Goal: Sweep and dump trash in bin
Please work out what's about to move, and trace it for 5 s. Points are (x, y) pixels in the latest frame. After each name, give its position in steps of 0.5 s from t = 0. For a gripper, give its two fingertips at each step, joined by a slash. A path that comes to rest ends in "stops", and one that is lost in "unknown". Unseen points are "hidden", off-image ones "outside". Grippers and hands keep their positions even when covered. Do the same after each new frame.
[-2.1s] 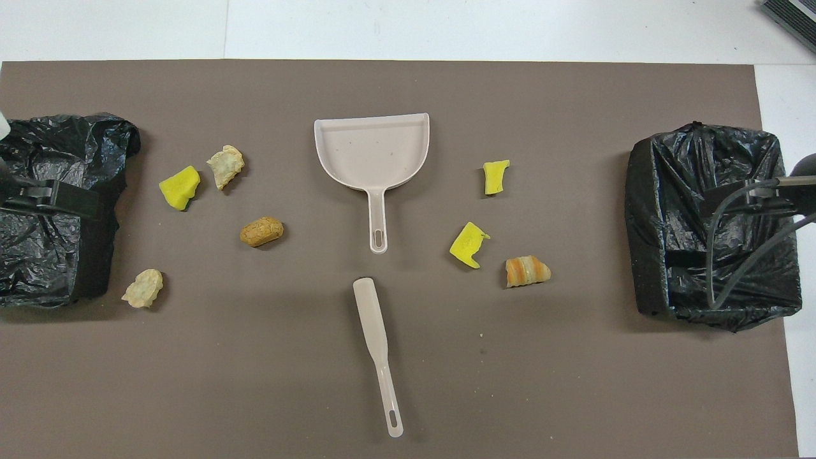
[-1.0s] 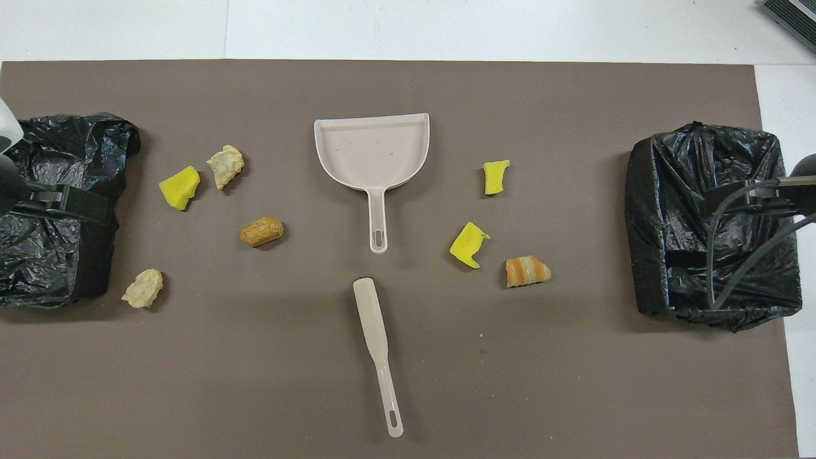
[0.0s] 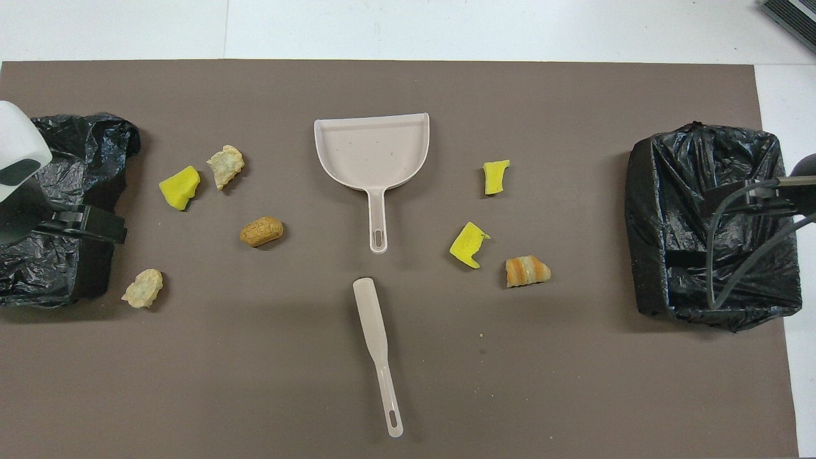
robot's left gripper: (124, 238)/(58, 233) (138, 242)/(73, 234) (195, 247)/(134, 235) (265, 274)/(206, 265) (329, 312)/(272, 309) (382, 351)/(328, 351) (397, 375)/(347, 375) (400, 381)/(351, 381) (405, 385)/(357, 386) (394, 384)/(369, 385) (388, 383)/(375, 383)
robot's right gripper: (775, 208)/(706, 208) (775, 208)/(706, 208) (775, 208)/(706, 208) (775, 208)/(706, 208) (775, 208)/(706, 208) (775, 208)/(706, 208) (775, 208)/(706, 208) (775, 208)/(706, 208) (775, 208)/(706, 208) (774, 208)/(705, 208) (658, 216)/(596, 226)

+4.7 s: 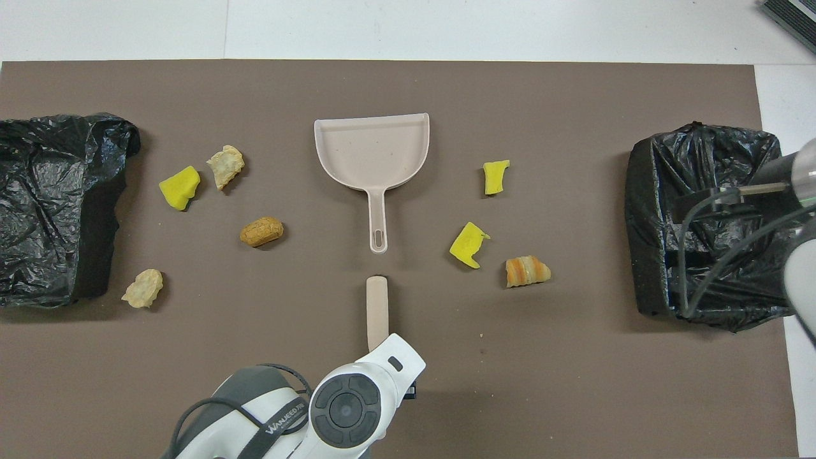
beige dustpan: (372, 168) (372, 168) (372, 168) (372, 168) (372, 168) (372, 168) (371, 166) (383, 171) (385, 205) (385, 240) (385, 249)
beige hand brush: (377, 356) (376, 351) (356, 327) (279, 267) (203, 216) (165, 200) (158, 188) (164, 188) (196, 206) (223, 217) (254, 238)
yellow and green sponge chunk: (180, 187) (180, 187) (180, 187) (180, 187) (180, 187) (180, 187) (180, 187) (181, 189) (207, 203) (235, 218) (269, 243)
striped bread piece: (226, 166) (226, 166) (226, 166) (226, 166) (226, 166) (226, 166) (226, 166) (226, 166) (244, 172) (265, 179) (298, 197)
brown oval nugget: (261, 231) (261, 231) (261, 231) (261, 231) (261, 231) (261, 231) (261, 231) (261, 231) (261, 231) (263, 232) (293, 244)
robot's left gripper: (388, 384)/(375, 384) (388, 382)/(374, 382) (368, 356)/(355, 357) (285, 291)/(271, 291) (206, 251)/(192, 251) (168, 235)/(154, 234) (163, 218)/(149, 216) (162, 218)/(148, 216) (194, 237)/(181, 233) (222, 249)/(210, 246) (248, 261)/(237, 257)
robot's right gripper: (742, 210)/(676, 214) (615, 215)/(555, 224) (516, 199)/(463, 208) (461, 197)/(414, 205) (402, 213)/(363, 221) (392, 215)/(362, 222) (386, 211)/(370, 215) (429, 204)/(415, 214) (444, 223)/(435, 238) (443, 233)/(443, 251) (449, 237)/(450, 254)

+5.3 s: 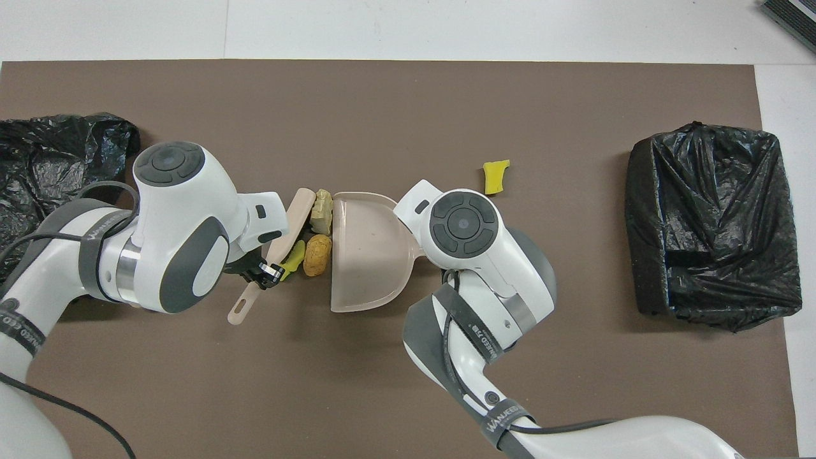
beige hand brush: (274, 254) (313, 268) (332, 270) (346, 276) (361, 282) (320, 270) (305, 274) (310, 281) (337, 294) (336, 300) (309, 310)
yellow and green sponge chunk: (292, 260) (332, 276) (355, 272) (370, 274) (385, 279) (360, 269) (339, 269) (341, 276) (364, 284) (366, 288) (356, 295)
striped bread piece: (321, 210) (365, 226) (370, 227) (371, 228) hidden (369, 231) (367, 232) (367, 233) (372, 234) stops
brown oval nugget: (318, 255) (361, 262) (375, 268) (375, 265) hidden (363, 268) (362, 270) (365, 272) (383, 267) (396, 261) (396, 262)
robot's left gripper: (267, 282)/(256, 277) (306, 299)/(294, 295) (329, 302)/(316, 300) (348, 307)/(334, 306) (368, 314)/(354, 313) (329, 297)/(317, 299) (315, 300)/(303, 302) (313, 306)/(301, 308) (362, 326)/(349, 327) (353, 325)/(340, 327) (323, 341)/(308, 343)

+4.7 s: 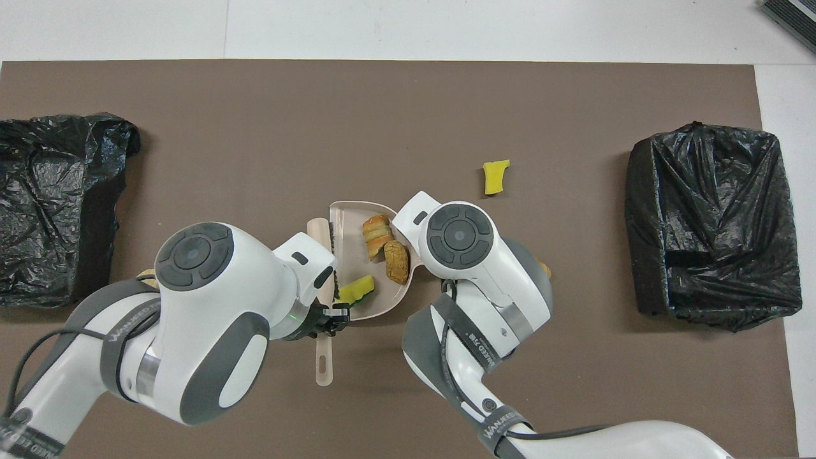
beige dustpan: (384, 260) (384, 261) (384, 261) (384, 263) (385, 264) (394, 265) (430, 270) stops
beige hand brush: (321, 300) (301, 316) (288, 342) (302, 374) (310, 380) (311, 380) (311, 380) (308, 385) (304, 391) (260, 368) (184, 338)
yellow and green sponge chunk: (356, 291) (356, 298) (357, 299) (357, 301) (358, 302) (369, 304) (407, 310) stops
striped bread piece: (376, 236) (376, 236) (376, 237) (376, 238) (377, 238) (386, 241) (421, 246) stops
brown oval nugget: (396, 261) (396, 263) (396, 264) (396, 264) (398, 265) (407, 266) (444, 270) stops
robot's left gripper: (333, 328)/(319, 330) (314, 348)/(299, 349) (298, 372)/(283, 373) (312, 402)/(297, 403) (324, 414)/(309, 415) (324, 414)/(309, 415) (323, 412)/(309, 413) (324, 410)/(310, 411) (315, 423)/(301, 425) (295, 413)/(280, 415) (199, 367)/(183, 370)
robot's right gripper: (447, 247)/(448, 263) (447, 247)/(448, 264) (448, 248)/(449, 264) (448, 249)/(449, 265) (449, 250)/(450, 266) (455, 250)/(456, 267) (502, 247)/(505, 264) stops

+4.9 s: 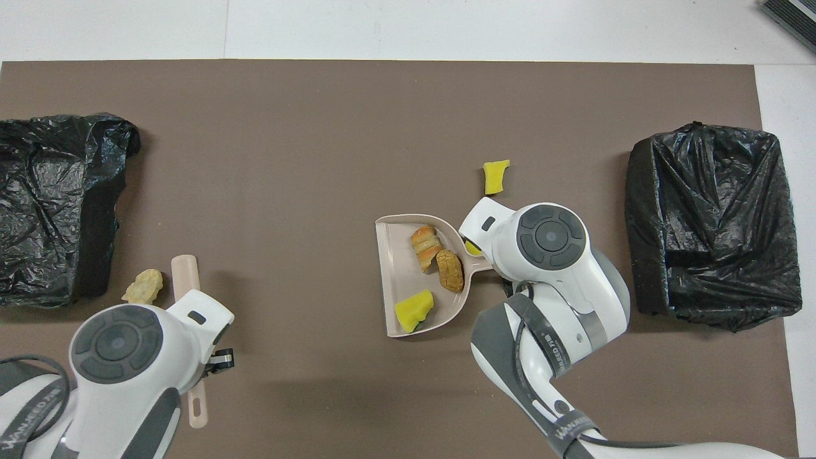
beige hand brush: (191, 339) (142, 329) (123, 315) (147, 315) (186, 317) (211, 301) (171, 301) (129, 302) (105, 299) (112, 314) (143, 323)
pale bread chunk: (143, 288) (143, 288) (143, 288) hidden hidden hidden hidden (145, 296) (144, 295) (146, 295) (173, 296)
robot's left gripper: (211, 370)/(196, 373) (157, 360)/(140, 363) (137, 345)/(121, 346) (156, 344)/(140, 345) (197, 346)/(183, 348) (218, 333)/(203, 334) (154, 330)/(137, 330) (128, 334)/(111, 333) (110, 328)/(94, 328) (112, 345)/(96, 344) (147, 352)/(133, 352)

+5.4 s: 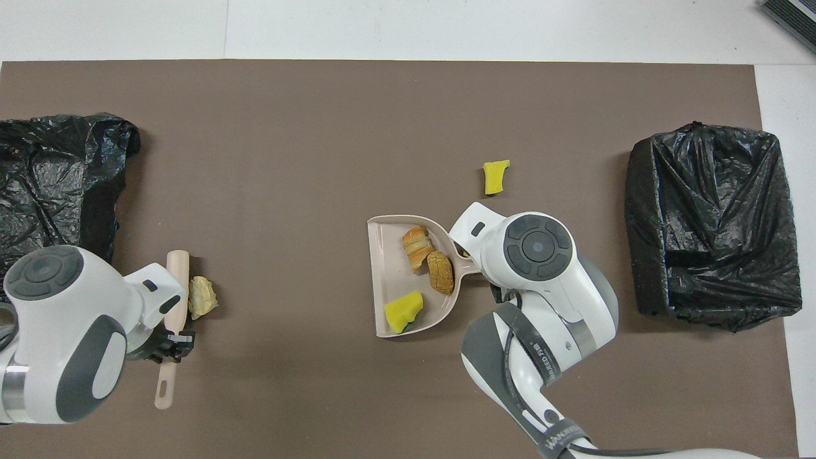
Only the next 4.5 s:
beige dustpan: (426, 273) (422, 273) (410, 279) (408, 280) (408, 280) (443, 260) (508, 243) (578, 227) (673, 230) (767, 219)
beige hand brush: (172, 328) (234, 336) (295, 343) (347, 343) (353, 327) (336, 338) (351, 385) (370, 436) (381, 443) (383, 445)
yellow and green sponge chunk: (403, 312) (399, 312) (386, 318) (391, 319) (404, 315) (439, 297) (505, 282) (576, 268) (668, 272) (759, 260)
striped bread piece: (416, 247) (413, 247) (403, 253) (400, 254) (400, 254) (435, 236) (499, 219) (566, 203) (655, 203) (752, 191)
brown oval nugget: (440, 272) (436, 273) (425, 279) (422, 280) (423, 280) (457, 261) (524, 244) (597, 228) (690, 231) (788, 221)
pale bread chunk: (201, 297) (258, 299) (319, 297) (347, 298) (371, 291) (403, 273) (467, 256) (536, 241) (625, 244) (714, 232)
robot's left gripper: (181, 355)/(166, 356) (244, 363)/(230, 365) (309, 372)/(295, 373) (366, 373)/(352, 374) (367, 358)/(352, 359) (340, 364)/(325, 365) (362, 429)/(347, 429) outside outside outside
robot's right gripper: (492, 253)/(495, 270) (489, 255)/(491, 271) (474, 264)/(475, 281) (474, 265)/(475, 282) (474, 265)/(475, 282) (502, 246)/(503, 263) (571, 219)/(574, 237) (662, 204)/(665, 223) (765, 206)/(770, 226) outside

